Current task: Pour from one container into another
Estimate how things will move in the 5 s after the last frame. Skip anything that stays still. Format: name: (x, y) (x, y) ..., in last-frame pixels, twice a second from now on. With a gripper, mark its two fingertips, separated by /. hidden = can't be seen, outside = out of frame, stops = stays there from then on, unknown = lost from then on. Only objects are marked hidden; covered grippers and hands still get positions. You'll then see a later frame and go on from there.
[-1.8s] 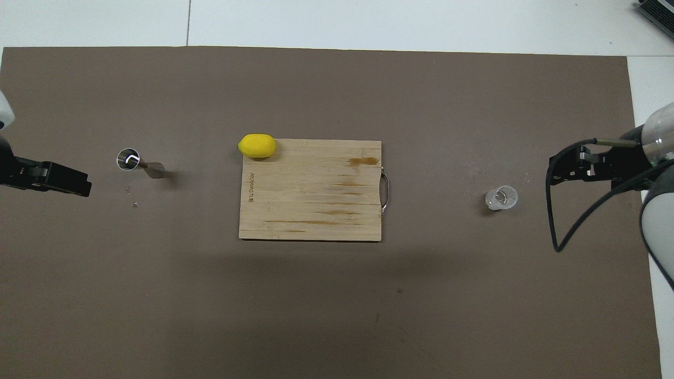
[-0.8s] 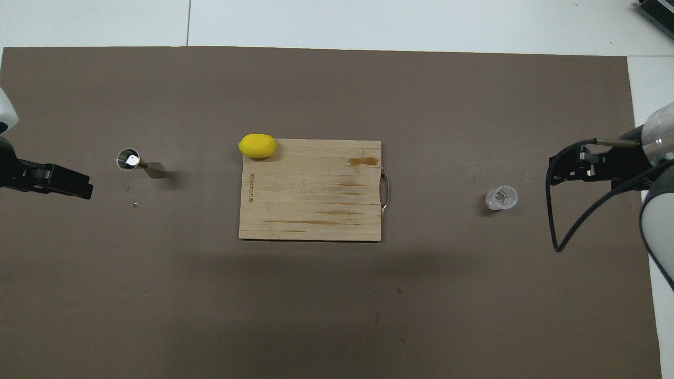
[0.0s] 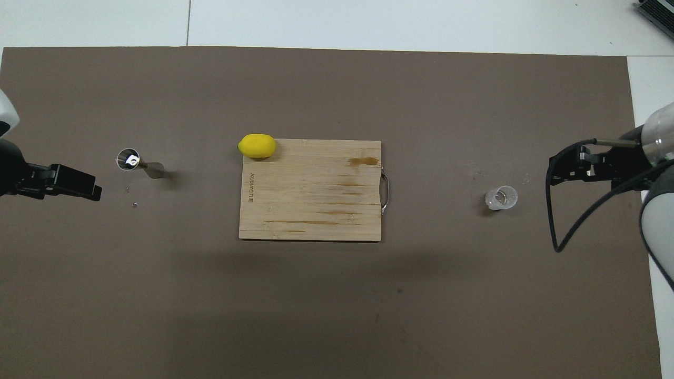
robot's left gripper: (93, 192)/(40, 191) (127, 202)/(88, 213) (123, 195)/(95, 224) (122, 176)/(107, 220) (112, 151)/(107, 197) (99, 126)/(104, 171) (108, 133)/(113, 175) (121, 143)/(124, 184) (127, 146)/(130, 185) (131, 148)/(134, 185) (131, 147)/(135, 180)

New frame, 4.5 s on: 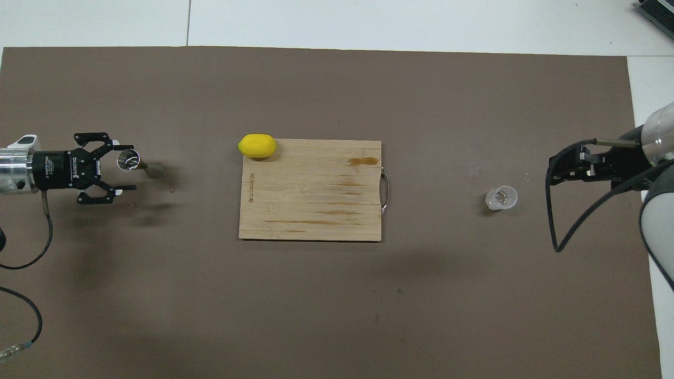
metal jigger: (139, 163) (139, 164) (140, 165) (139, 163) (148, 160) (177, 157) (228, 155) (295, 154) (330, 158) (341, 164) (346, 164)
robot's left gripper: (131, 148)/(134, 184) (131, 146)/(135, 180) (135, 150)/(138, 174) (135, 150)/(138, 171) (139, 146)/(141, 168) (169, 143)/(169, 166) (225, 140)/(225, 164) (296, 137)/(301, 161) (330, 143)/(340, 163) (341, 152)/(351, 170) (347, 150)/(358, 169)
robot's right gripper: (608, 189)/(550, 181) (608, 189)/(550, 181) (608, 189)/(550, 181) (608, 189)/(550, 181) (608, 189)/(550, 181) (608, 189)/(550, 181) (604, 189)/(552, 179) (586, 198)/(541, 170) (571, 205)/(547, 165) (550, 211)/(536, 174) (533, 216)/(523, 179)

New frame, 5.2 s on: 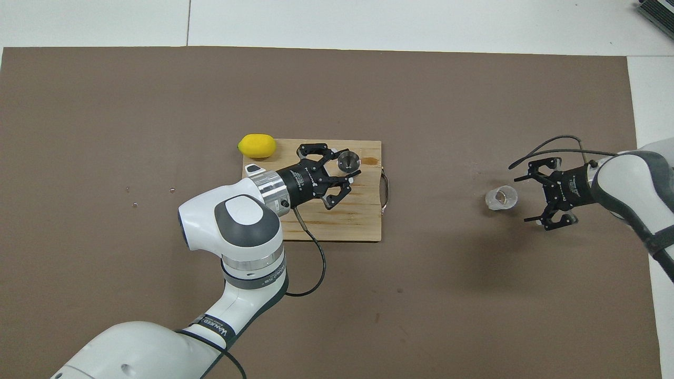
small clear glass: (501, 198) (501, 198) (501, 198) (501, 198) (502, 199) (505, 195) (479, 177) (433, 153) (399, 139) (370, 139) (362, 153)
robot's left gripper: (347, 150)/(358, 169) (347, 152)/(358, 170) (344, 147)/(360, 177) (358, 141)/(377, 180) (344, 106)/(366, 154) (282, 109)/(282, 167) (241, 138)/(210, 181) (161, 143)/(109, 152) (114, 176)/(54, 179) (109, 176)/(50, 180) (99, 181)/(39, 186)
robot's right gripper: (525, 218)/(516, 182) (513, 216)/(507, 181) (504, 214)/(499, 179) (501, 218)/(495, 183) (493, 217)/(488, 186) (492, 208)/(489, 189) (471, 193)/(469, 172) (429, 172)/(428, 151) (396, 156)/(397, 134) (374, 156)/(372, 133) (373, 165)/(367, 144)

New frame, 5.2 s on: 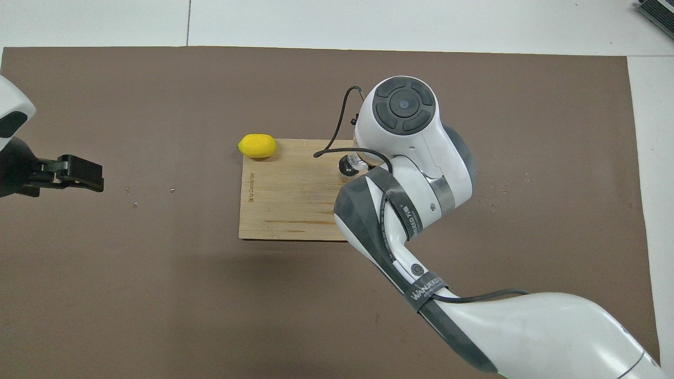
small clear glass: (359, 159) hidden hidden hidden hidden hidden hidden (370, 153) (377, 143) (408, 141) (457, 156)
robot's right gripper: (373, 167)/(366, 146) (379, 165)/(370, 145) (382, 161)/(372, 141) (382, 158)/(371, 138) (380, 157)/(369, 139) (380, 157)/(368, 139) (376, 159)/(365, 140) (380, 158)/(371, 137) (382, 155)/(377, 133) (404, 153)/(401, 131) (450, 173)/(447, 152)

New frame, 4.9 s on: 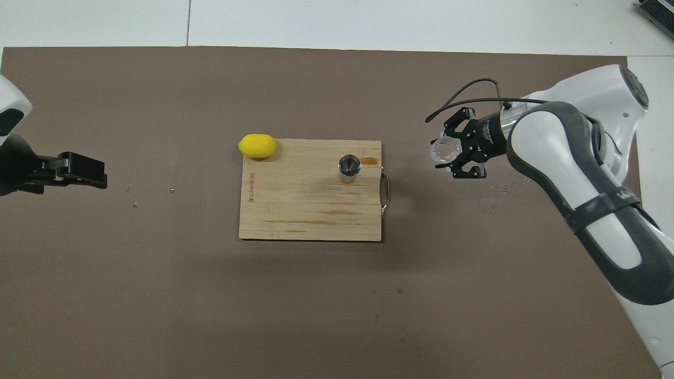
small clear glass: (445, 149) (488, 173) (495, 190) stops
robot's right gripper: (437, 167)/(434, 146) (476, 185)/(475, 165) (483, 202)/(481, 183) (485, 208)/(482, 178) (495, 203)/(492, 166) (530, 215)/(510, 181) (550, 206)/(508, 192) (578, 175)/(527, 164) (592, 181)/(540, 168) (602, 184)/(547, 171) (599, 195)/(543, 183)

